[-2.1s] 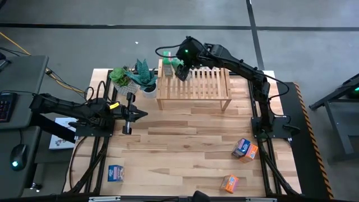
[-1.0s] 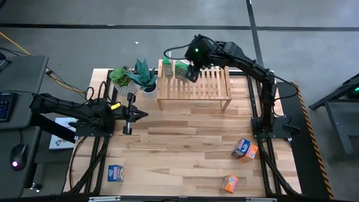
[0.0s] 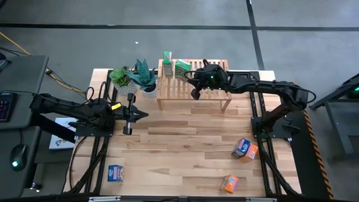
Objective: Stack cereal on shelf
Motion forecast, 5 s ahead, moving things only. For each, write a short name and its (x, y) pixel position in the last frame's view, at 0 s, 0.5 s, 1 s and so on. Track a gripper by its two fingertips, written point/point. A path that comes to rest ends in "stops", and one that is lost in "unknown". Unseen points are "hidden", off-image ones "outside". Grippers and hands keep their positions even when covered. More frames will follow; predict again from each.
robot's right gripper: (187, 81)/(187, 81) (186, 76)/(186, 76) (190, 70)/(190, 70) (188, 67)/(188, 67) (193, 70)/(193, 70) (188, 76)/(188, 76) (188, 75)/(188, 75) (187, 79)/(187, 79) (186, 75)/(186, 75) (184, 74)/(184, 74) (188, 74)/(188, 74)

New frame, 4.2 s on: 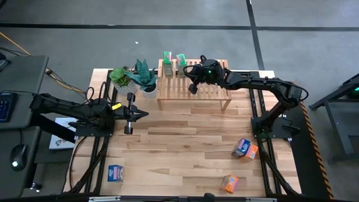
robot's right gripper: (185, 74)/(185, 74) (185, 77)/(185, 77) (187, 72)/(187, 72) (185, 71)/(185, 71) (183, 73)/(183, 73) (187, 68)/(187, 68) (186, 64)/(186, 64) (184, 63)/(184, 63) (185, 69)/(185, 69) (185, 68)/(185, 68) (185, 64)/(185, 64)

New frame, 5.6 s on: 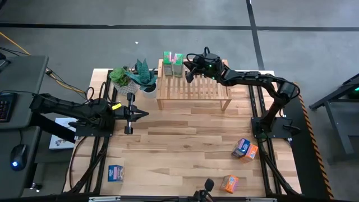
robot's left gripper: (149, 114)/(149, 114) (149, 114)/(149, 114) (149, 112)/(149, 112) (149, 109)/(149, 109) (148, 106)/(148, 106) (148, 104)/(148, 104) (148, 105)/(148, 105) (155, 109)/(154, 117) (140, 99)/(145, 107) (117, 139)/(127, 144) (108, 162)/(119, 166)
robot's right gripper: (184, 63)/(184, 63) (185, 61)/(185, 61) (206, 68)/(206, 68) (217, 97)/(217, 97) stops

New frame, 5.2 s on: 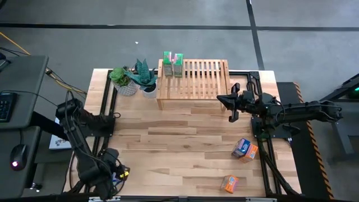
blue cereal box: (116, 173) (116, 173) (116, 173) (116, 173) (116, 173) (116, 173) (125, 169) (150, 136) (174, 96) (168, 87) (169, 83)
robot's left gripper: (109, 166)/(120, 169) (107, 164)/(118, 167) (106, 170)/(117, 174) (108, 172)/(119, 176) (111, 171)/(122, 175) (112, 171)/(122, 175) (117, 170)/(123, 172) (153, 135)/(158, 140) (169, 88)/(173, 92) (165, 81)/(170, 84) (163, 78)/(168, 80)

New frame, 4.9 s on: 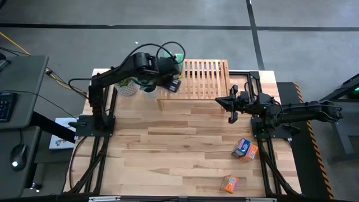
robot's left gripper: (164, 79)/(169, 82) (163, 77)/(169, 80) (163, 78)/(169, 81) (160, 80)/(165, 83) (160, 80)/(166, 84) (160, 79)/(168, 85) (166, 77)/(173, 83) (167, 69)/(175, 75) (161, 65)/(166, 70) (150, 76)/(150, 76) (155, 93)/(155, 93)

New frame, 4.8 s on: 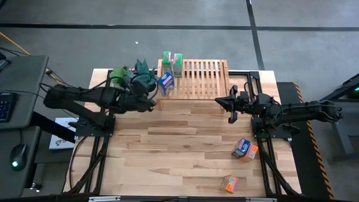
robot's left gripper: (149, 86)/(149, 86) (159, 107)/(159, 107) (156, 98)/(156, 98) (152, 90)/(152, 90) (151, 85)/(151, 85) (156, 85)/(156, 85) (158, 86)/(158, 86) (158, 86)/(158, 86) (160, 88)/(160, 88) stops
robot's right gripper: (215, 99)/(215, 99) (215, 99)/(215, 99) (190, 101)/(190, 101) (175, 90)/(175, 90) (172, 85)/(172, 85) (174, 81)/(174, 81) stops

